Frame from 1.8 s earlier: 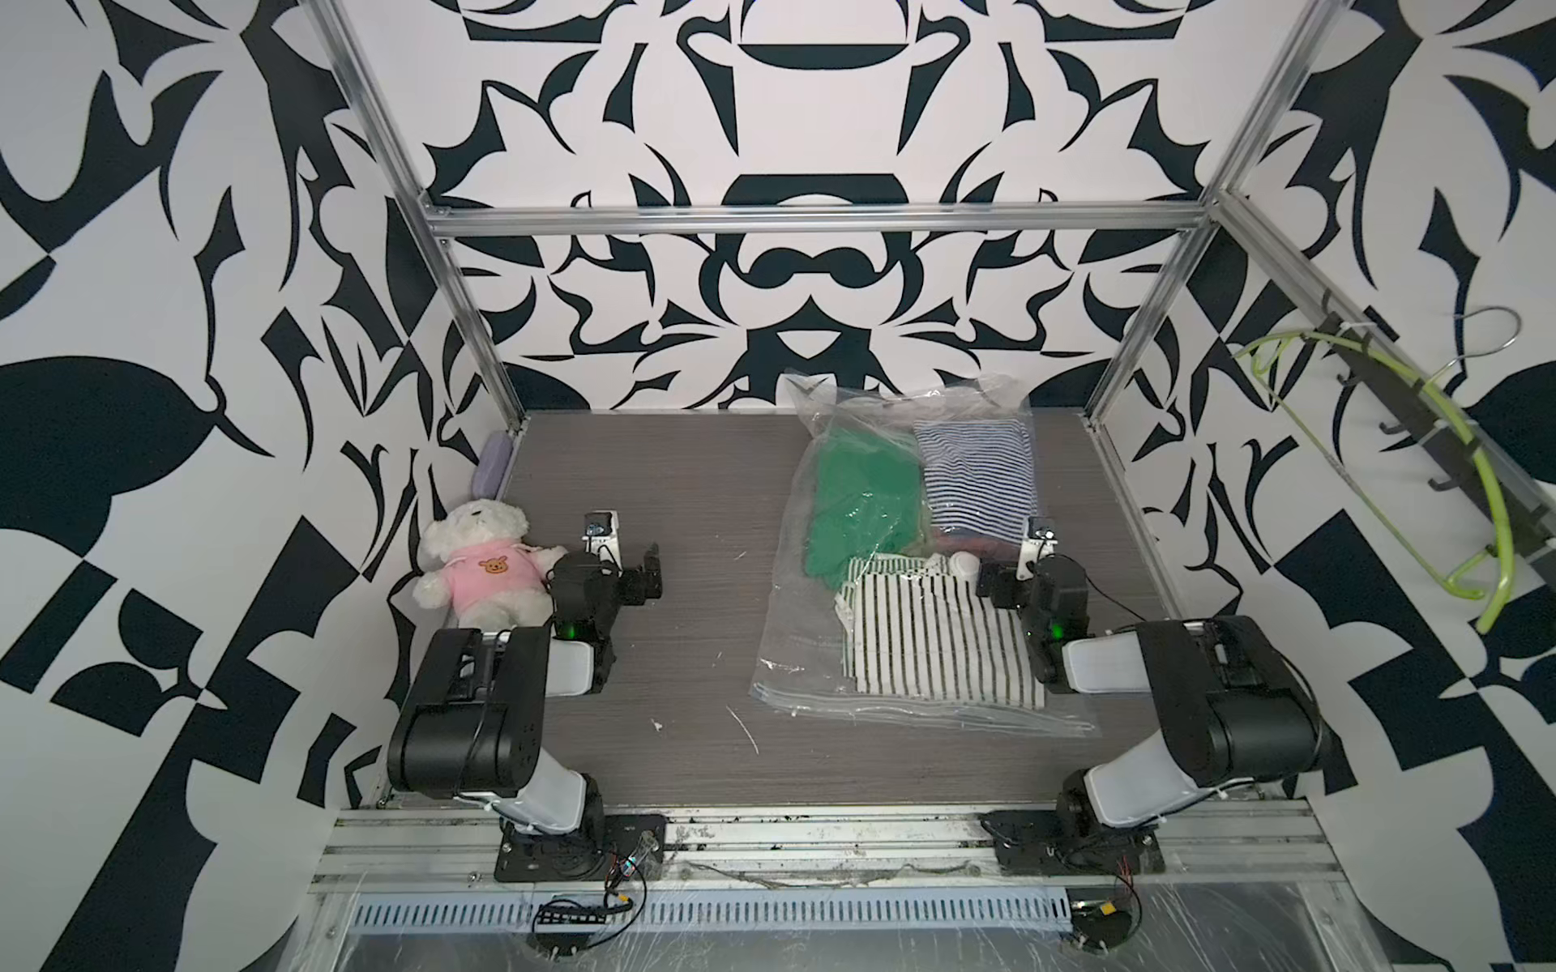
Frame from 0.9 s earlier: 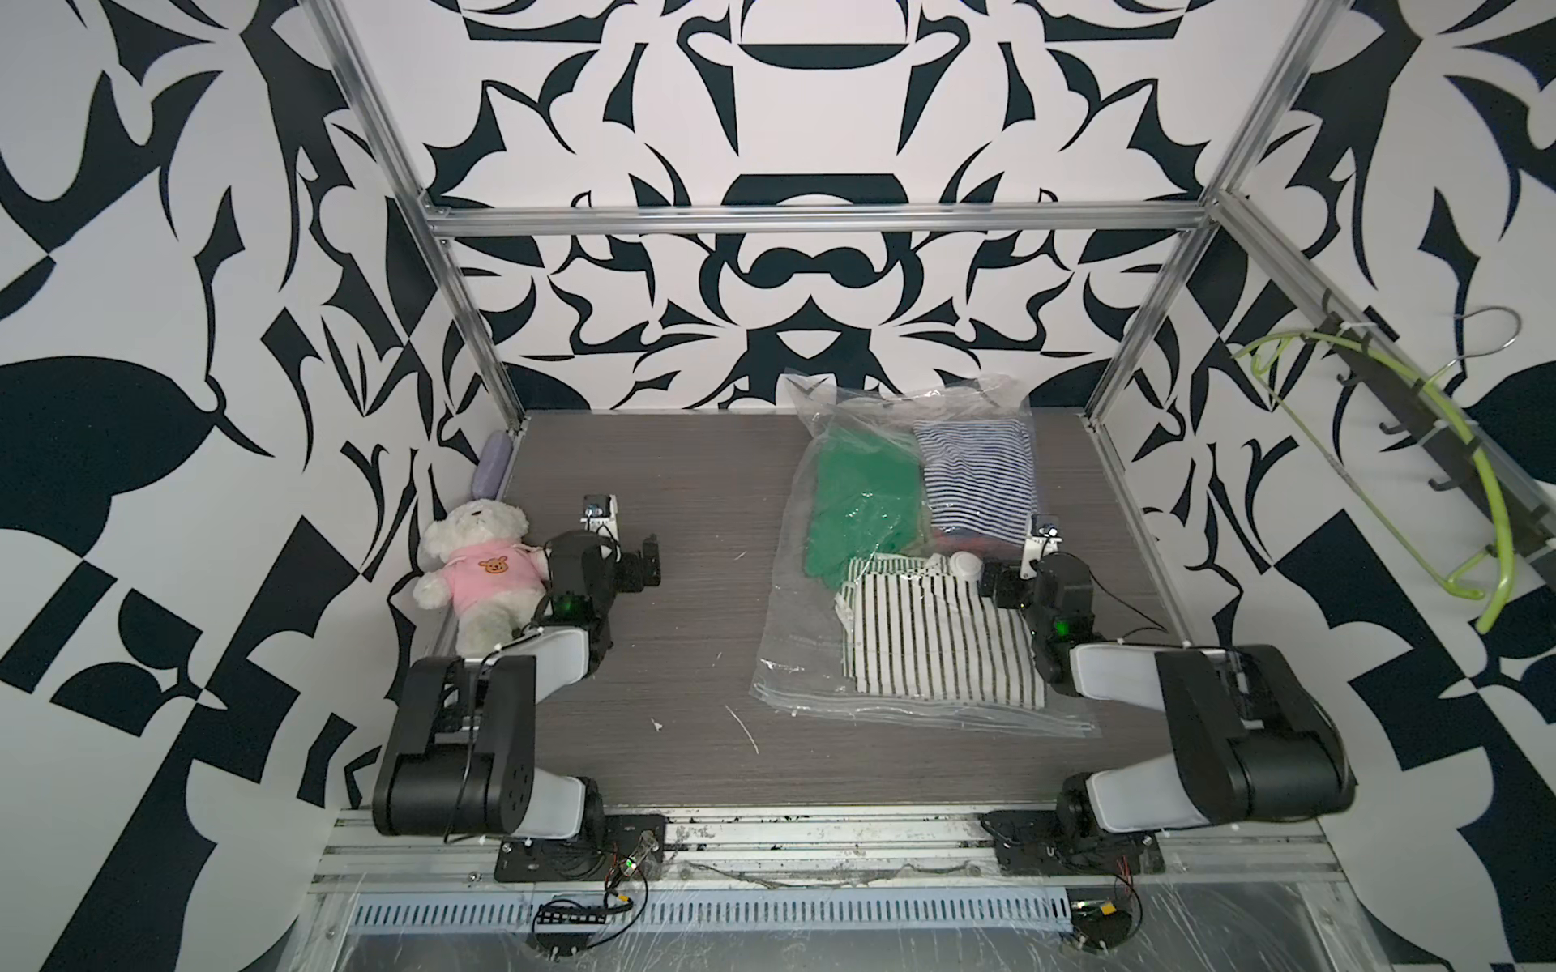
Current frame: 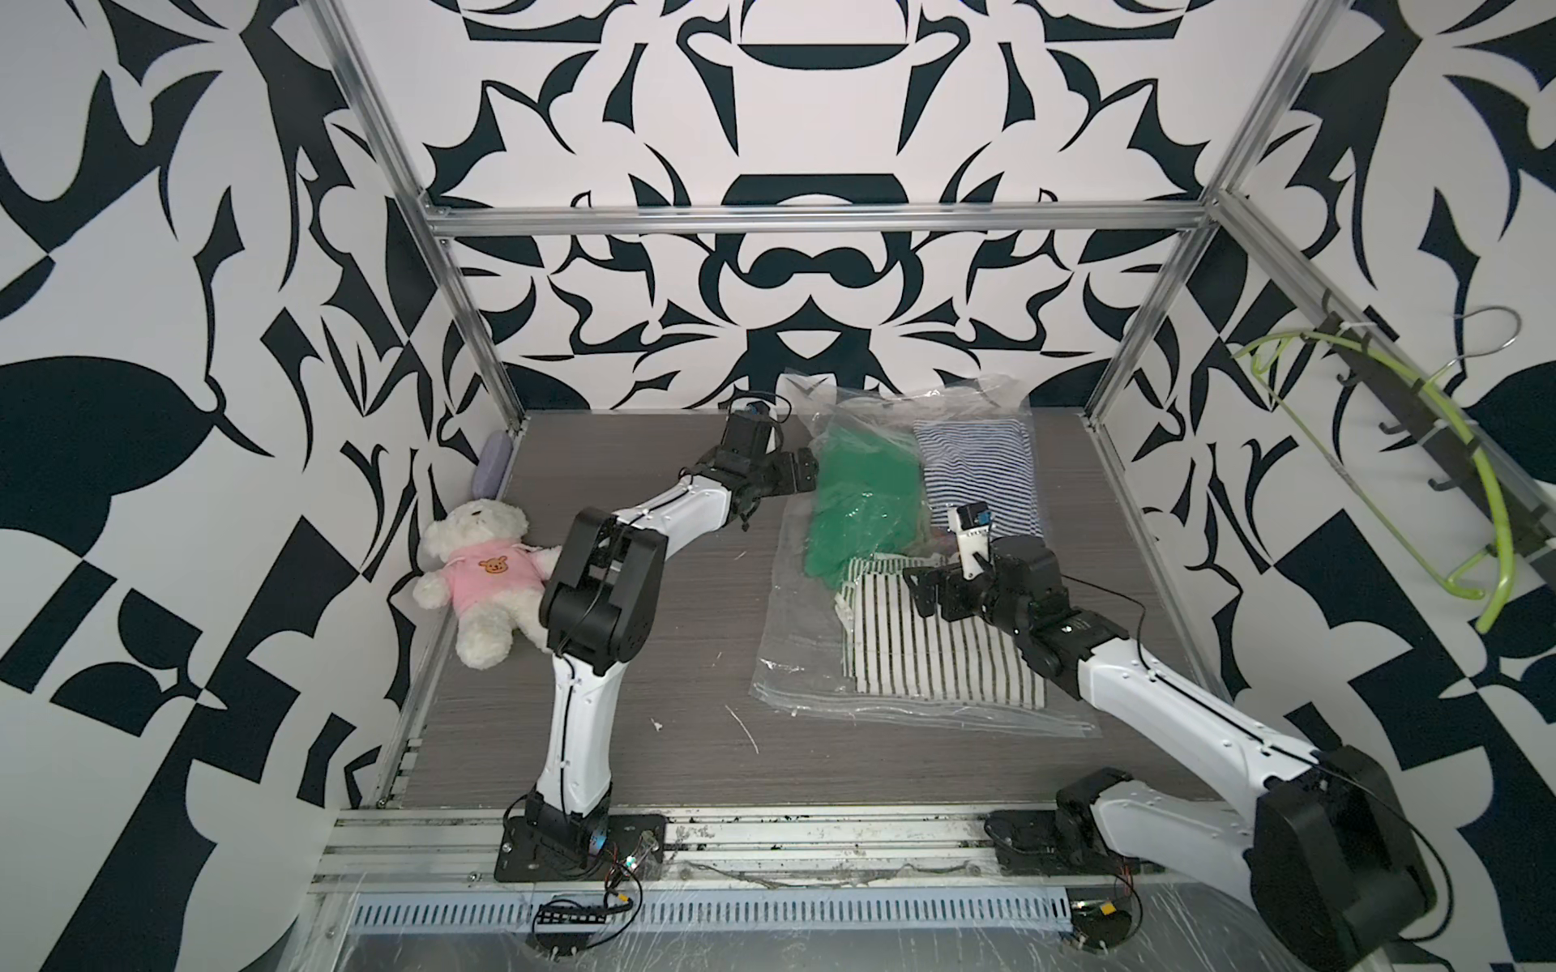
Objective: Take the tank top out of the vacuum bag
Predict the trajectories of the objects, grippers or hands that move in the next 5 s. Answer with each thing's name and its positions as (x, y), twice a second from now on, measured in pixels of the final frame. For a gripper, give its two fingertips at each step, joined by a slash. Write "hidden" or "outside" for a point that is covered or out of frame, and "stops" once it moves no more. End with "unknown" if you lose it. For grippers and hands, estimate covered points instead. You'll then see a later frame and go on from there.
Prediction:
clear plastic vacuum bag: (912, 561) (917, 561) (924, 583) (874, 561) (832, 542) (832, 542) (809, 540) (761, 539) stops
black-and-white striped tank top: (941, 632) (943, 634) (963, 656) (947, 597) (934, 547) (934, 547) (908, 539) (857, 526) stops
solid green garment: (863, 505) (866, 505) (856, 539) (823, 549) (795, 556) (795, 556) (775, 561) (731, 572) stops
blue-and-white striped garment: (980, 479) (980, 479) (960, 486) (870, 466) (793, 450) (793, 450) (763, 456) (700, 469) stops
robot's left gripper: (769, 473)/(817, 465) (815, 493)/(816, 493) (795, 524)/(795, 523) (784, 553)/(784, 552) (733, 606)/(781, 579) (726, 599)/(761, 565) (725, 588)/(726, 587) (672, 614)/(708, 583) (670, 608)/(731, 584) (762, 541)/(821, 527) (812, 533)/(870, 524)
robot's right gripper: (906, 571)/(960, 560) (902, 561)/(958, 555) (916, 600)/(963, 618) (893, 545)/(940, 563) (867, 513)/(911, 528) (916, 545)/(966, 561) (895, 577)/(946, 589) (837, 557)/(885, 561) (922, 546)/(967, 568) (936, 579)/(937, 580) (937, 581)/(959, 595)

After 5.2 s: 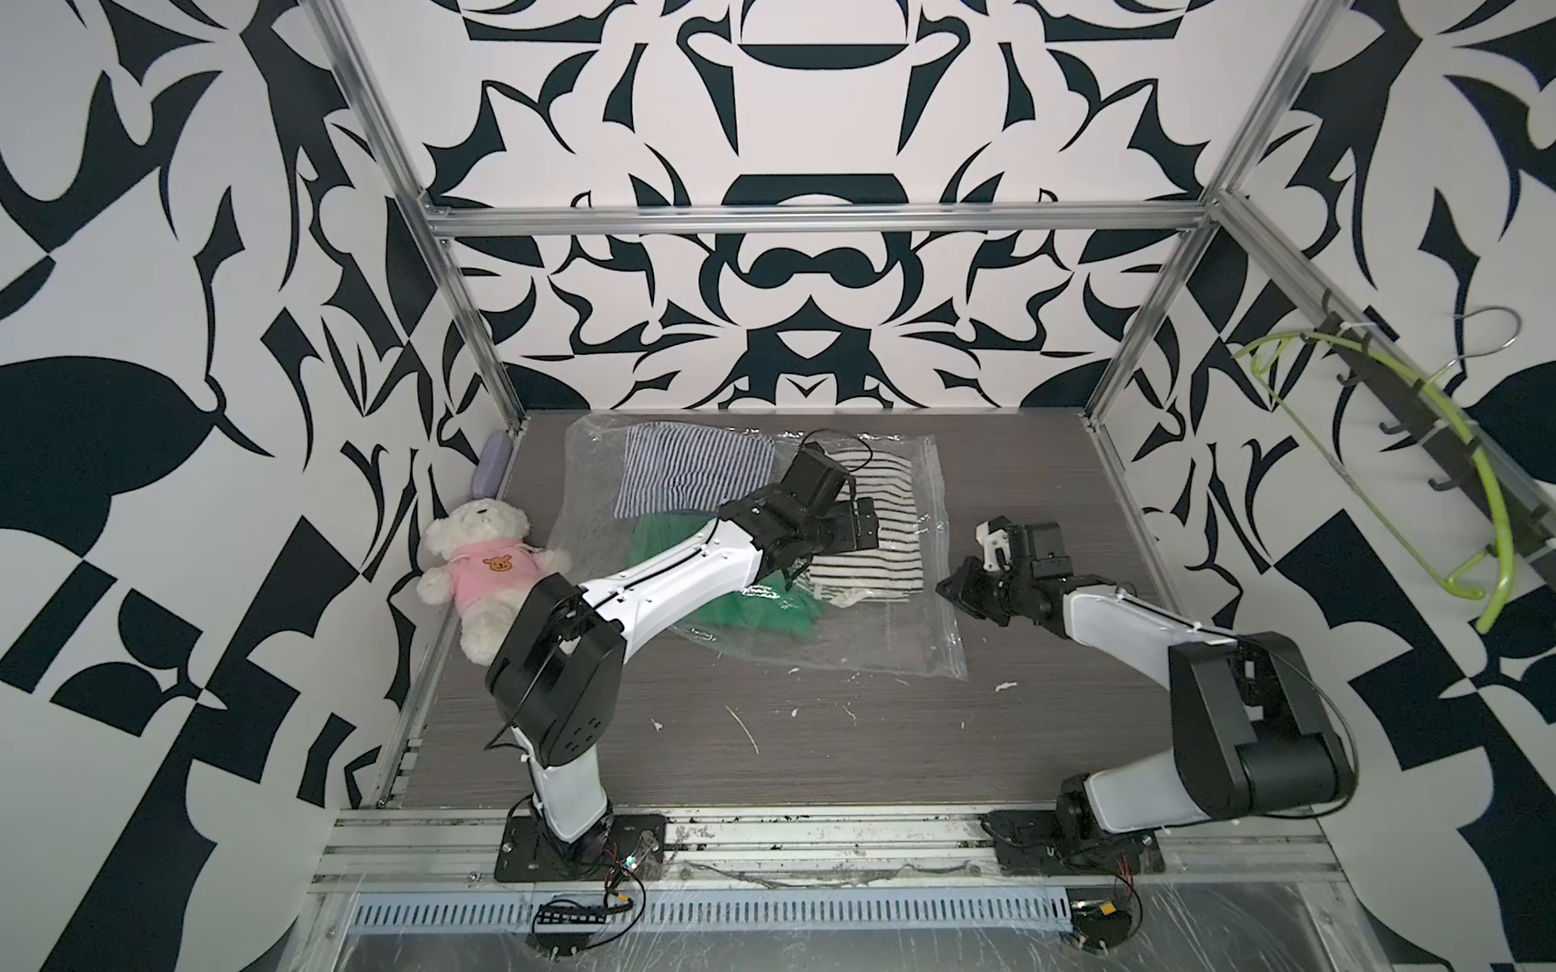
robot's left gripper: (819, 532)/(876, 523) (859, 519)/(916, 510) (877, 548)/(933, 539) (890, 576)/(938, 560) (881, 571)/(930, 551) (902, 571)/(930, 560) (893, 562)/(893, 562) (883, 567)/(884, 567) (868, 574)/(869, 574) (858, 574)/(859, 573) (845, 575)/(846, 575)
robot's right gripper: (937, 588)/(940, 590) (927, 586)/(928, 586) (903, 602)/(903, 602) (903, 608)/(904, 608) (898, 604)/(899, 604) (896, 601)/(897, 601) (940, 548)/(967, 566) (949, 549)/(960, 564) (911, 562)/(925, 577) (894, 545)/(899, 551) (890, 546)/(890, 547)

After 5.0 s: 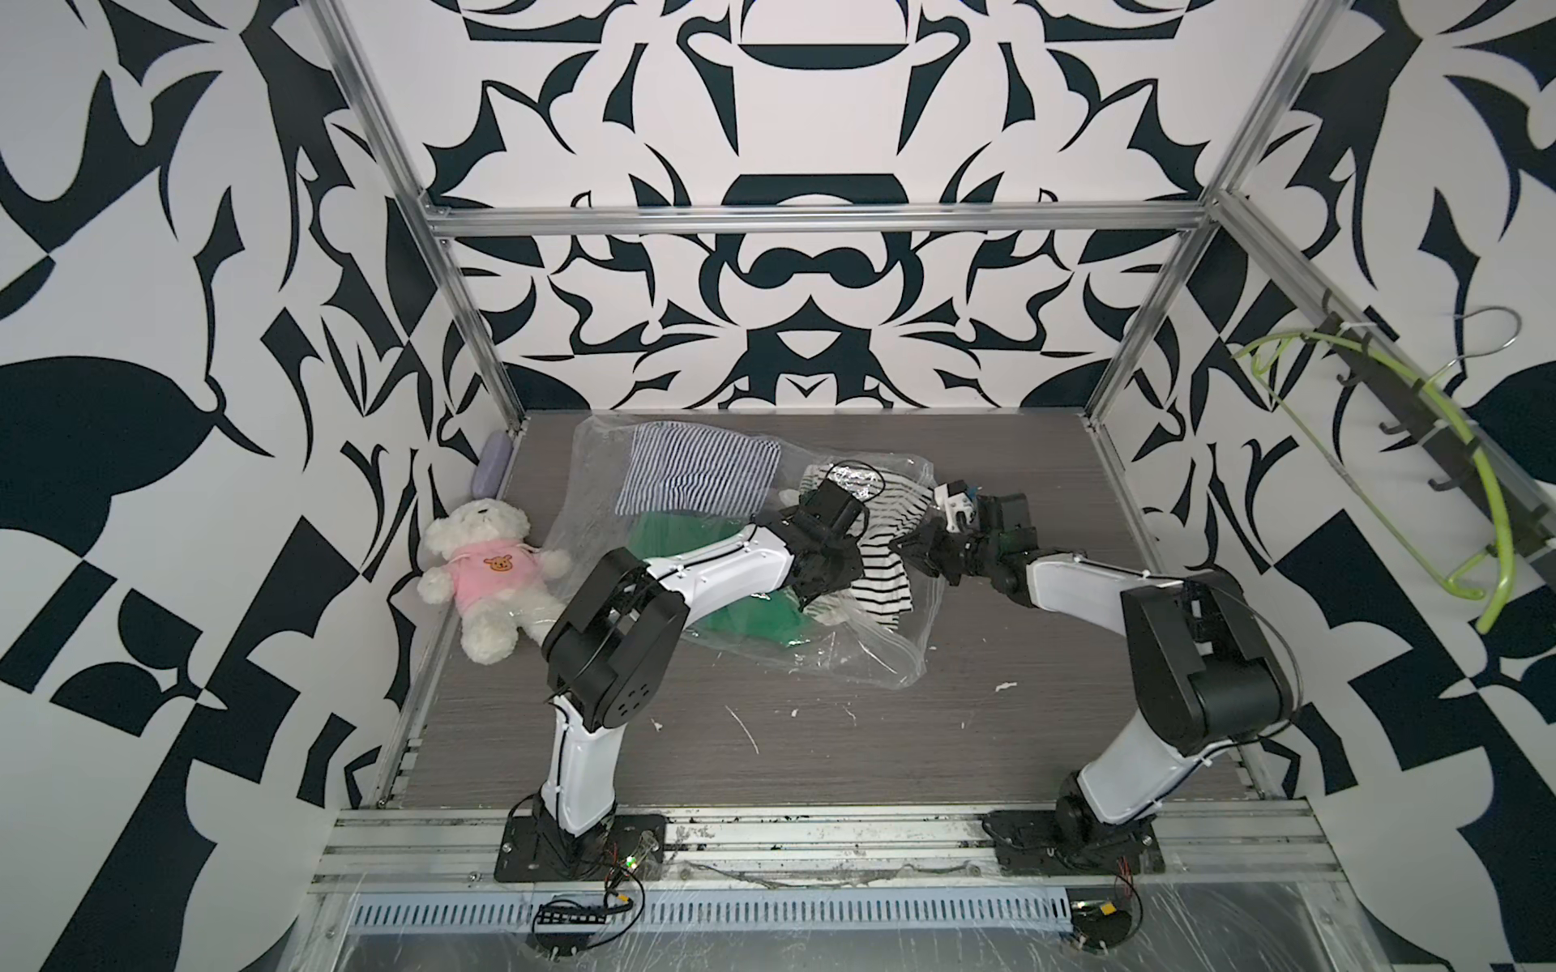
black-and-white striped tank top: (853, 544) (857, 546) (857, 546) (853, 542) (853, 542) (856, 556) (860, 556) (890, 556) (954, 556) (999, 586) (1014, 598)
robot's left gripper: (845, 575)/(846, 575) (842, 573)/(843, 572) (839, 572)/(840, 572) (834, 570)/(835, 570) (834, 571)/(834, 570) (833, 570)/(834, 570) (832, 570)/(833, 570) (817, 568)/(818, 568) (809, 570)/(809, 570) stops
robot's right gripper: (890, 546)/(890, 547) (906, 543)/(930, 566) (909, 515)/(926, 541) (892, 501)/(901, 523) (882, 500)/(891, 517) (868, 522)/(886, 535) (879, 523)/(880, 524) (925, 531)/(927, 532) (1003, 551)/(1004, 552) (1038, 596)/(1043, 601) (1047, 605)/(1082, 642)

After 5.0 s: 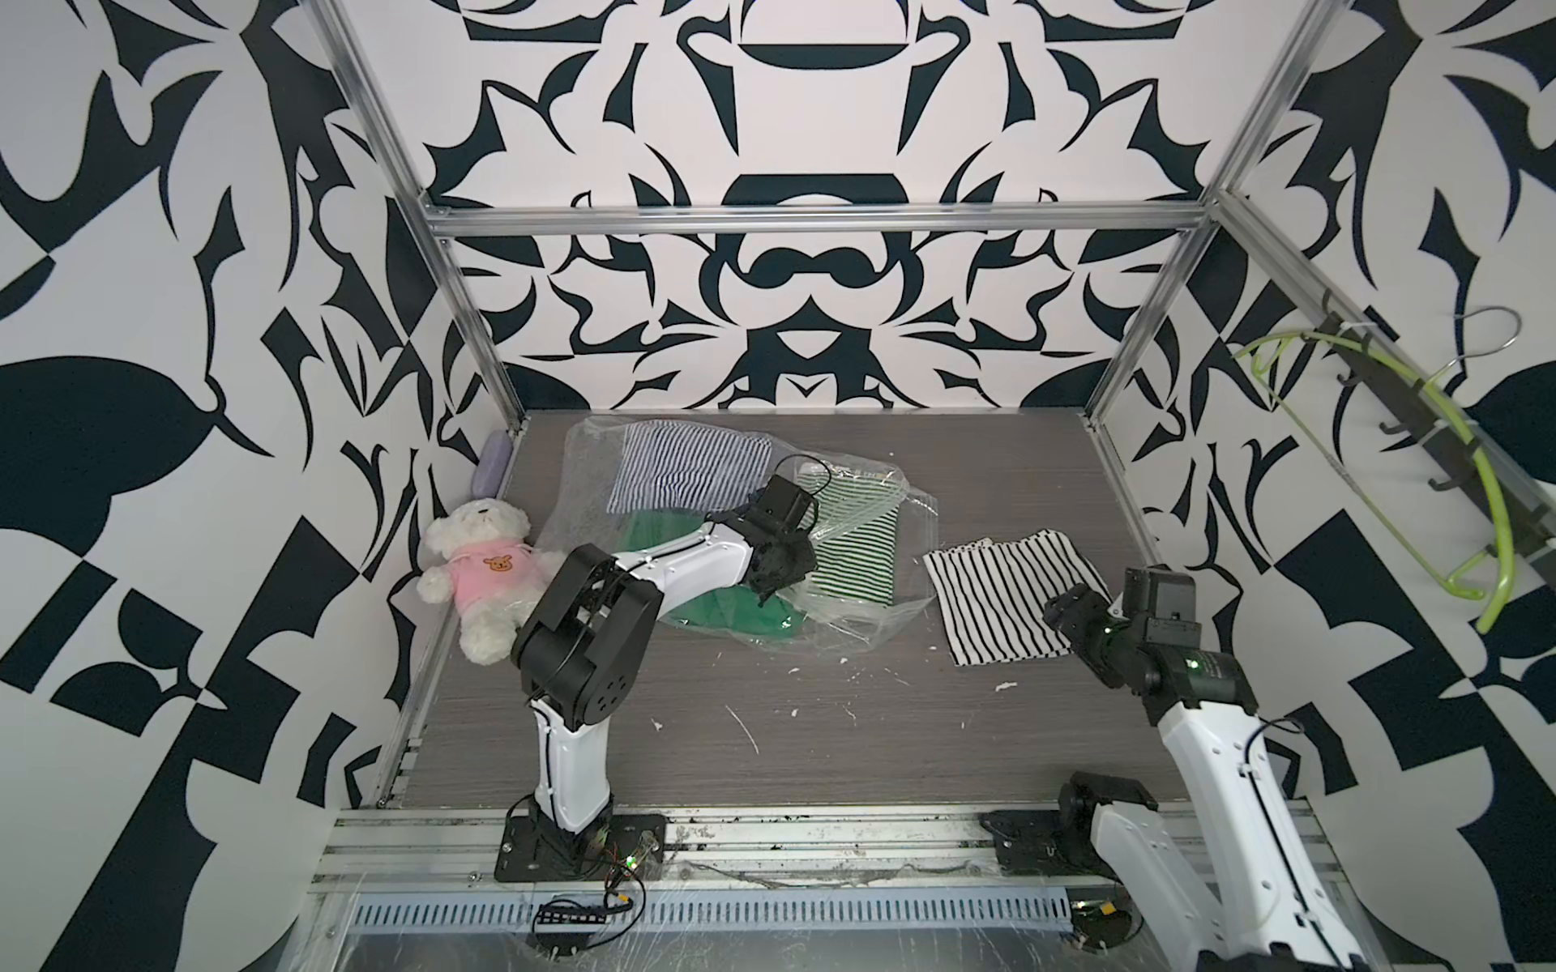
black-and-white striped tank top: (1014, 598) (1014, 598) (1018, 575) (1019, 569) (1019, 565) (1018, 542) (1016, 517) (1016, 516) (1016, 515) (1014, 502) (1010, 469)
robot's right gripper: (1047, 605)/(1082, 642) (995, 614)/(1033, 641) (980, 583)/(1010, 609) (977, 548)/(1030, 565) (972, 574)/(1028, 574) (979, 548)/(1035, 549) (974, 520)/(1028, 517) (993, 550)/(1032, 578) (1019, 558)/(1032, 591) (1020, 540)/(1021, 541) (1020, 501)/(1020, 502)

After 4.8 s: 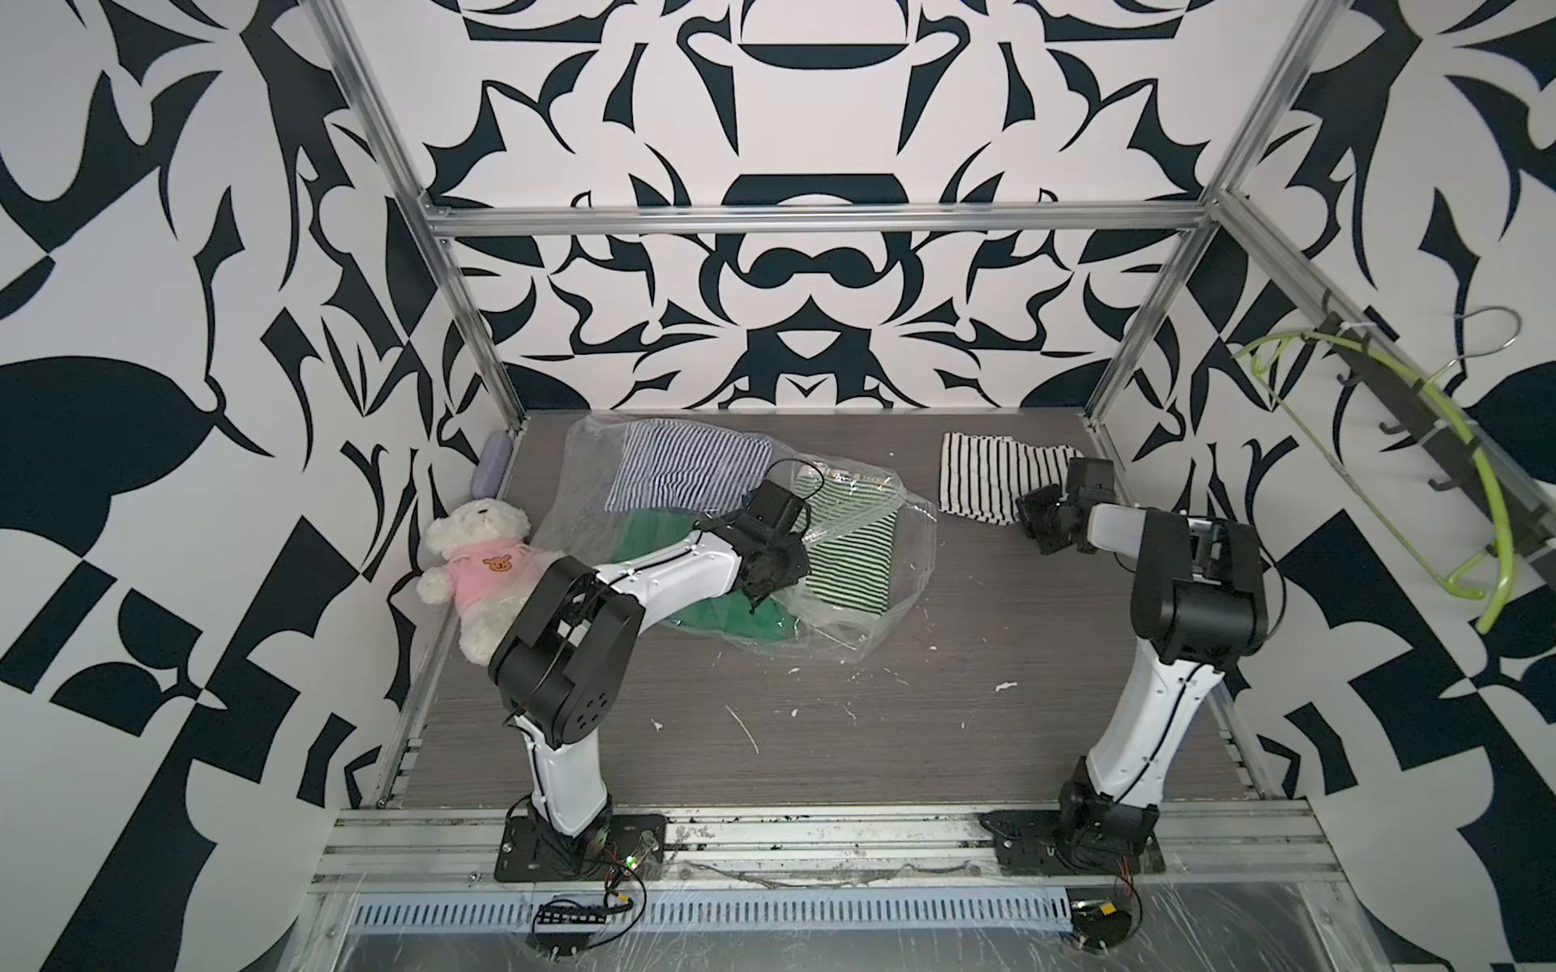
green-and-white striped tank top: (846, 544) (846, 544) (846, 544) (844, 544) (842, 544) (841, 544) (840, 544) (851, 554) (870, 571) (882, 575) (889, 576)
robot's right gripper: (1019, 517)/(1020, 518) (1018, 482)/(1019, 483) (995, 481)/(1021, 508) (893, 526)/(924, 536) (875, 540)/(902, 550) (863, 521)/(887, 533) (855, 516)/(875, 526) (877, 529)/(880, 530) (925, 546)/(928, 548) (931, 561)/(956, 580) (943, 560)/(969, 579)

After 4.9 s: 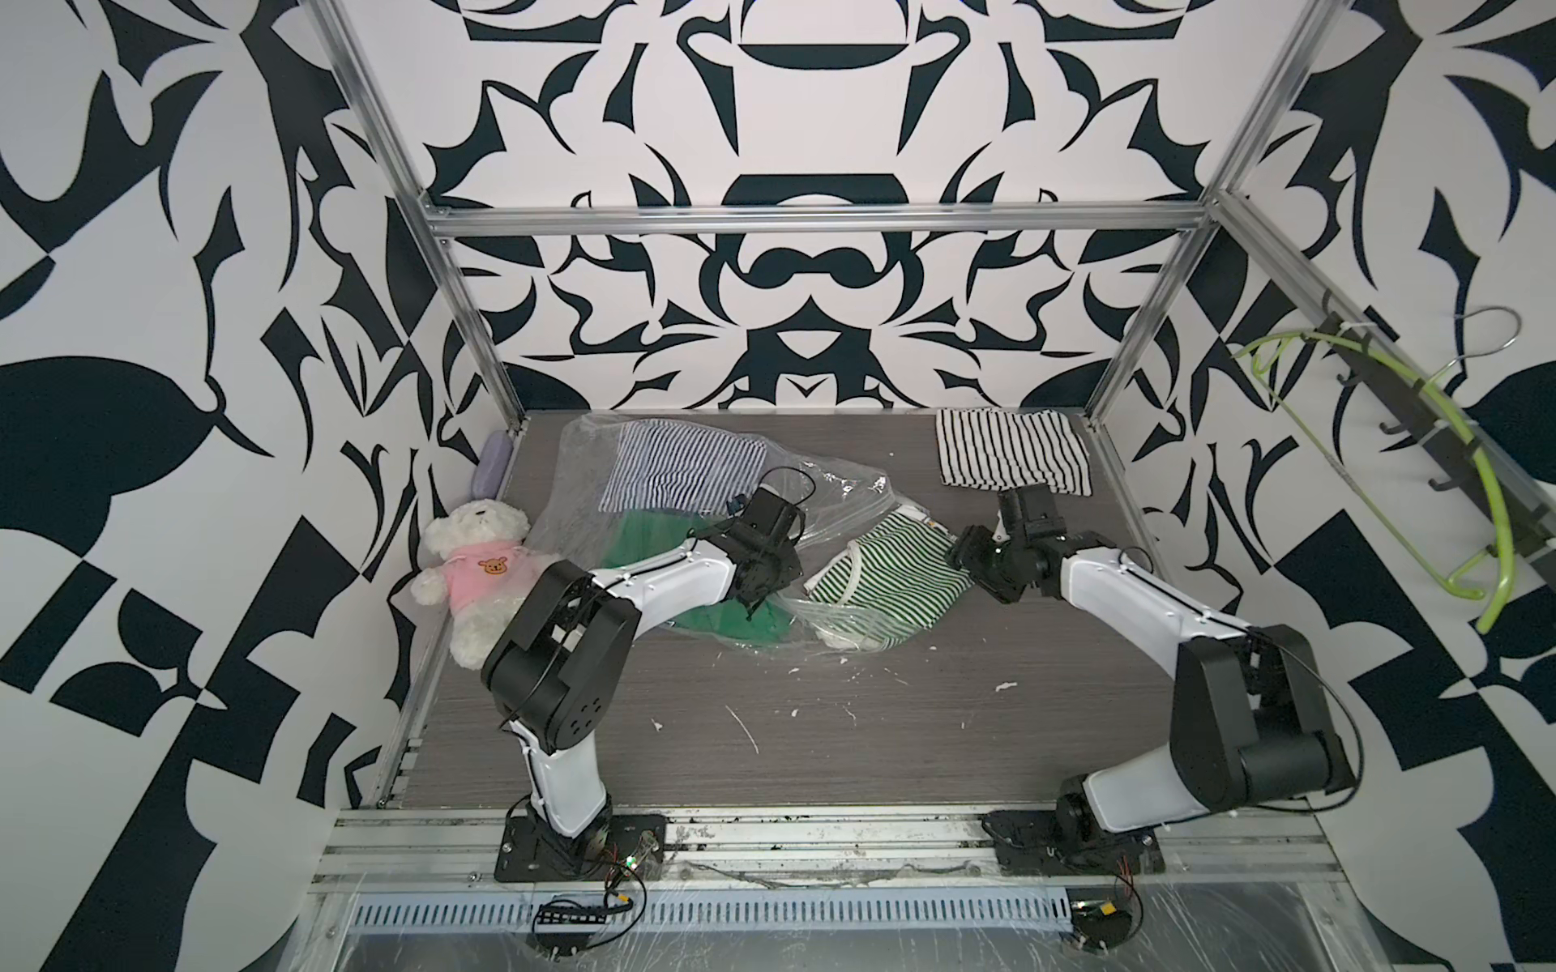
green-and-white striped tank top: (887, 576) (894, 575) (901, 574) (905, 573) (894, 575) (869, 581) (863, 582) stops
robot's right gripper: (946, 556)/(975, 577) (961, 560)/(961, 561) (995, 572)/(999, 575) (991, 549)/(1021, 584) (960, 564)/(961, 565) (896, 540)/(897, 541) (920, 552)/(934, 561) (877, 547)/(879, 549) (874, 534)/(877, 536) (904, 533)/(907, 534) (885, 558)/(889, 559)

